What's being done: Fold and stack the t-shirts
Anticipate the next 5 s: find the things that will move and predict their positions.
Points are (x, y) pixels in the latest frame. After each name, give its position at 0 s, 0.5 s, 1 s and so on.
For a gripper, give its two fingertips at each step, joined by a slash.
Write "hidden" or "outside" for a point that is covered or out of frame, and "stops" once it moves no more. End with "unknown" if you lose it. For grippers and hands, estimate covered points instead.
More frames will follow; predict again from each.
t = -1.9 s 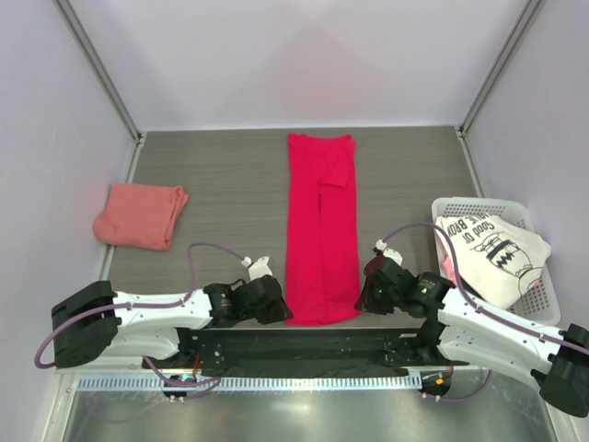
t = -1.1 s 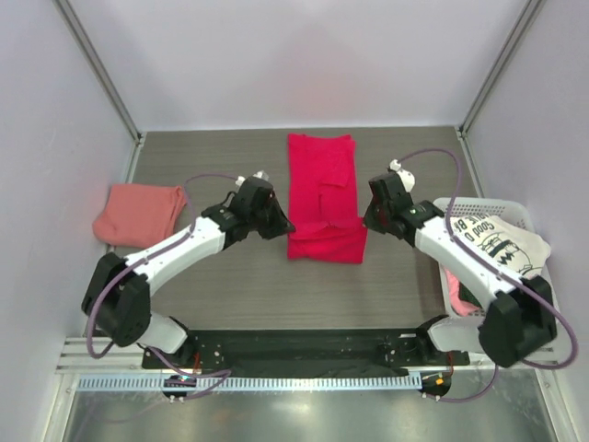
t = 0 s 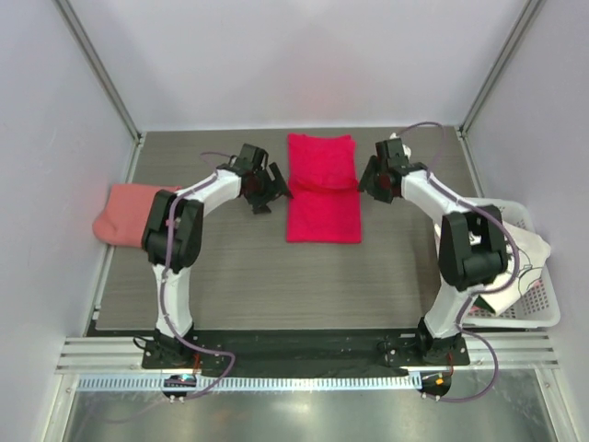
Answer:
bright red t-shirt: (323, 189) (323, 189) (323, 189) (323, 200) (322, 214) (322, 224) (321, 223) (320, 218) stops
robot's left gripper: (273, 211)/(293, 197) (281, 240)/(295, 232) (285, 242)/(296, 236) (293, 239)/(293, 239) (289, 253)/(289, 252) (281, 263)/(282, 263) (282, 224)/(282, 224) (286, 182)/(287, 181) (264, 197)/(283, 186) (257, 211)/(269, 206) (298, 229)/(301, 227)
robot's right gripper: (360, 191)/(374, 198) (354, 238)/(366, 243) (355, 241)/(361, 243) (356, 239)/(356, 239) (357, 247)/(357, 247) (370, 253)/(370, 253) (369, 223)/(369, 223) (361, 187)/(361, 187) (356, 186)/(380, 197) (345, 210)/(347, 211) (337, 240)/(337, 240)

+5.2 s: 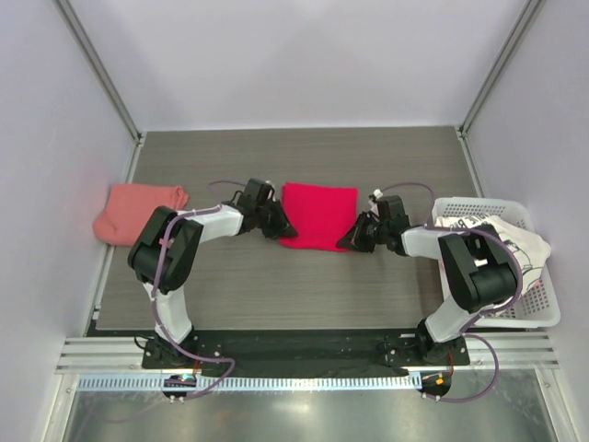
bright red t-shirt: (318, 216) (302, 220) (296, 221) (296, 221) (296, 221) (309, 224) (317, 227) (316, 226) (313, 225) (288, 222) (240, 225)
folded salmon t-shirt: (140, 215) (140, 215) (140, 215) (140, 215) (158, 215) (185, 214) (195, 213) stops
robot's left gripper: (293, 235)/(296, 233) (241, 225)/(264, 216) (168, 223)/(192, 214) (159, 223)/(177, 220) (183, 221)/(184, 221) (227, 212)/(240, 209) (257, 209)/(286, 201) (278, 210)/(302, 201) (291, 200)/(296, 198) (272, 200)/(272, 200) (196, 207)/(197, 207)
robot's right gripper: (339, 244)/(339, 244) (354, 230)/(360, 232) (349, 222)/(360, 226) (348, 225)/(362, 230) (328, 223)/(342, 229) (336, 229)/(336, 229) (347, 228)/(367, 236) (342, 207)/(355, 214) (342, 205)/(343, 205) (323, 210)/(323, 210) (261, 212)/(262, 212)

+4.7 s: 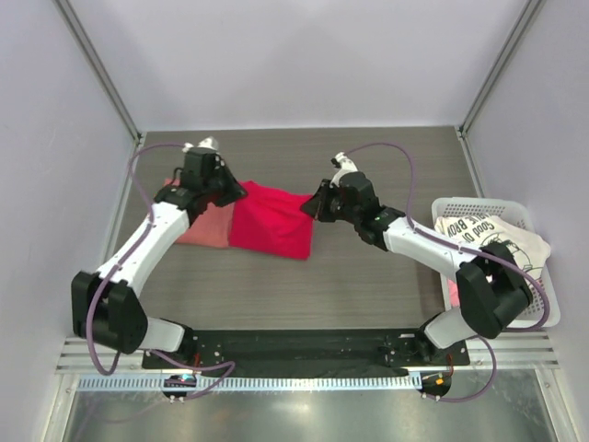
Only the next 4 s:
bright red t-shirt: (271, 221) (219, 227) (187, 225) (189, 210) (192, 208) (192, 208) (192, 208) (180, 209) (158, 211)
folded salmon t-shirt: (195, 213) (195, 213) (195, 213) (195, 211) (196, 208) (196, 208) (196, 208) (185, 210) (164, 213)
robot's left gripper: (245, 193)/(246, 192) (165, 205)/(166, 205) (155, 201)/(155, 200) (159, 178)/(162, 175) (160, 182)/(184, 162) (224, 185)/(253, 174) (246, 212)/(271, 205) (229, 215)/(254, 208) (239, 233)/(268, 227)
robot's right gripper: (304, 208)/(304, 208) (234, 216)/(234, 216) (213, 207)/(214, 207) (218, 183)/(223, 183) (236, 196)/(261, 196) (292, 189)/(316, 190) (333, 217)/(357, 219) (347, 224)/(372, 228) (353, 231)/(384, 233)

